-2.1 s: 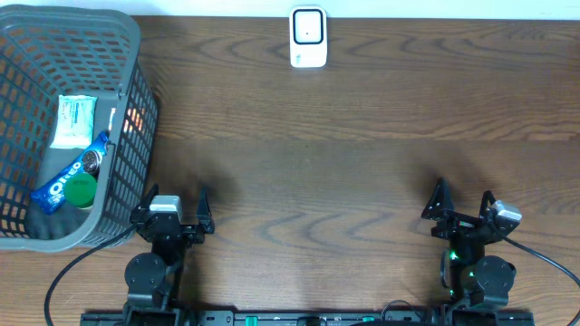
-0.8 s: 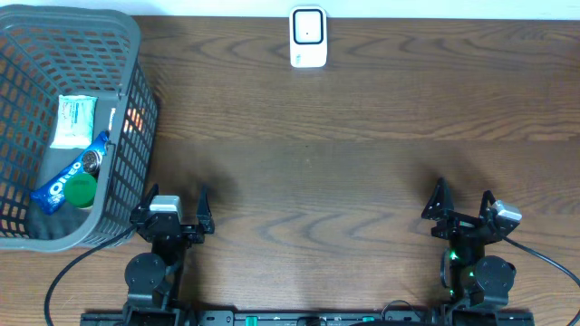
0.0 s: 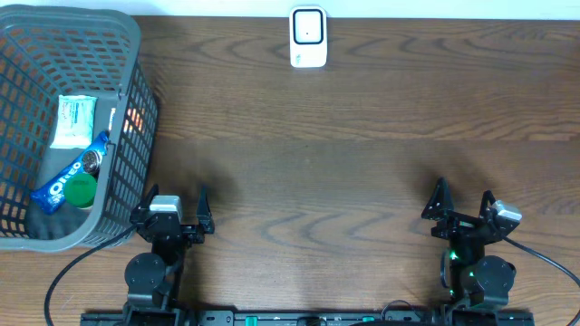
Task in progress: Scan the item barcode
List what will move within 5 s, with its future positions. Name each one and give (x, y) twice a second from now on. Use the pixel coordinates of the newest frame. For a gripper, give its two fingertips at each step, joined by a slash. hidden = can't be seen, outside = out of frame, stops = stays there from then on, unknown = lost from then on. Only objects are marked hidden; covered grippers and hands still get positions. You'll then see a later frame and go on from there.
robot's left gripper: (158, 185)/(203, 187) (162, 185)/(206, 188) (181, 177)/(225, 191) (175, 166)/(222, 179) (129, 138)/(186, 135) (18, 144)/(59, 102) (40, 184)/(68, 145) (56, 210)/(79, 172) (62, 211)/(87, 171) (62, 212)/(87, 171) (52, 208)/(78, 165)

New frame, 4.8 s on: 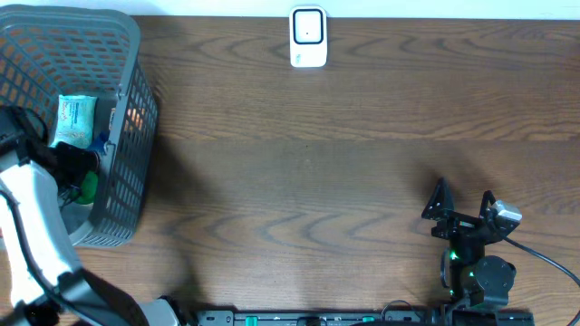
green-lidded white jar: (82, 189) (82, 191) hidden hidden hidden hidden (299, 158) stops
robot's left gripper: (55, 210)/(81, 167) (67, 210)/(91, 170) (91, 213)/(110, 184) (84, 207)/(102, 183) (66, 118)/(91, 90) (270, 133)/(301, 130) (287, 166)/(314, 164) (276, 165)/(316, 160) (167, 67)/(227, 55) (41, 157)/(59, 103) (79, 160)/(83, 115)

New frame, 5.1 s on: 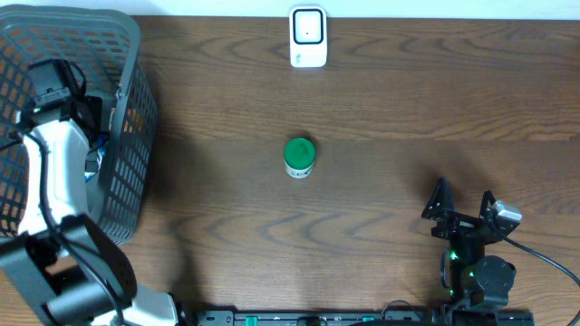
blue Oreo pack: (71, 175) (71, 175) (122, 165) (207, 148) (292, 132) (329, 135) (334, 152) (336, 159) stops
robot's left gripper: (82, 160)/(87, 116) (88, 182)/(91, 143) (85, 173)/(86, 169) (18, 116)/(19, 109) (281, 95)/(287, 93) (345, 156)/(351, 157) (346, 118)/(382, 137) (67, 71)/(126, 46) (16, 145)/(38, 101) (49, 127)/(80, 96) (65, 125)/(102, 119)

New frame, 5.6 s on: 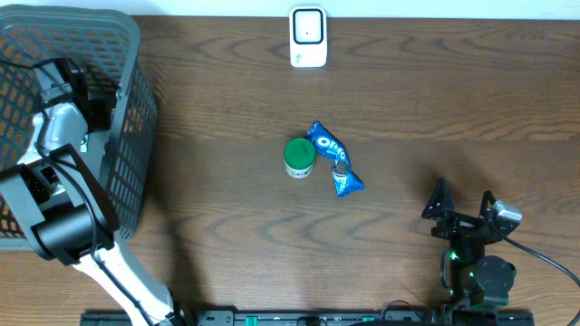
pale teal wipes packet: (72, 123) (71, 120) hidden (272, 75) (348, 137) (378, 162) stops
robot's left gripper: (65, 124)/(97, 120) (71, 128)/(74, 128) (52, 56)/(55, 55) (342, 94)/(344, 96) (382, 147)/(384, 149) (373, 116)/(405, 142) (94, 30)/(161, 22) (42, 111)/(88, 85) (91, 130)/(131, 117) (97, 132)/(137, 124) (104, 131)/(143, 131)

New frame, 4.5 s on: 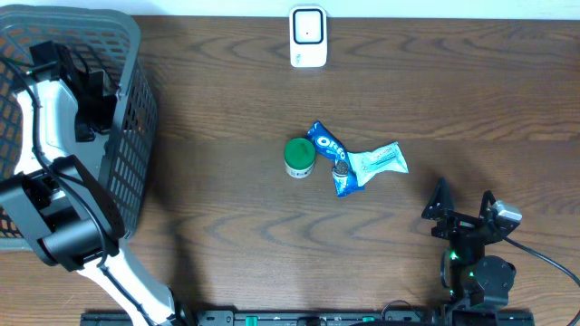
small orange and white packet: (127, 119) hidden hidden hidden hidden hidden hidden (254, 157) stops
robot's left gripper: (97, 132)/(137, 124) (104, 131)/(143, 131) (112, 119)/(149, 121) (119, 118)/(142, 119) (87, 95)/(115, 96) (124, 42)/(164, 55) (226, 111)/(254, 114) (242, 158)/(267, 154) (195, 80)/(240, 71) outside outside/(65, 111)
robot's right gripper: (443, 179)/(485, 191) (443, 179)/(485, 191) (443, 179)/(485, 191) (443, 179)/(485, 191) (443, 179)/(485, 191) (443, 179)/(485, 191) (443, 179)/(485, 191) (443, 179)/(485, 191) (443, 179)/(485, 191) (445, 178)/(487, 191) (422, 183)/(463, 186)

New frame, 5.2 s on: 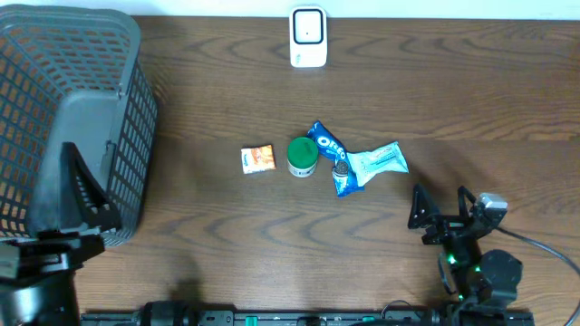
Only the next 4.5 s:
robot's left gripper: outside/(74, 138) (12, 163)/(105, 156) outside/(96, 321) outside/(42, 281) (65, 151)/(144, 150) (136, 154)/(194, 162) (157, 169)/(208, 177) (165, 175)/(213, 184) (168, 182)/(215, 190) (169, 186)/(215, 193)
robot's right gripper: (418, 185)/(458, 187) (422, 171)/(465, 177) (405, 180)/(445, 186) (400, 167)/(449, 169) (340, 157)/(390, 152) (306, 140)/(353, 144) (291, 134)/(335, 141) (281, 156)/(323, 159) (280, 158)/(317, 162) (289, 162)/(315, 164)

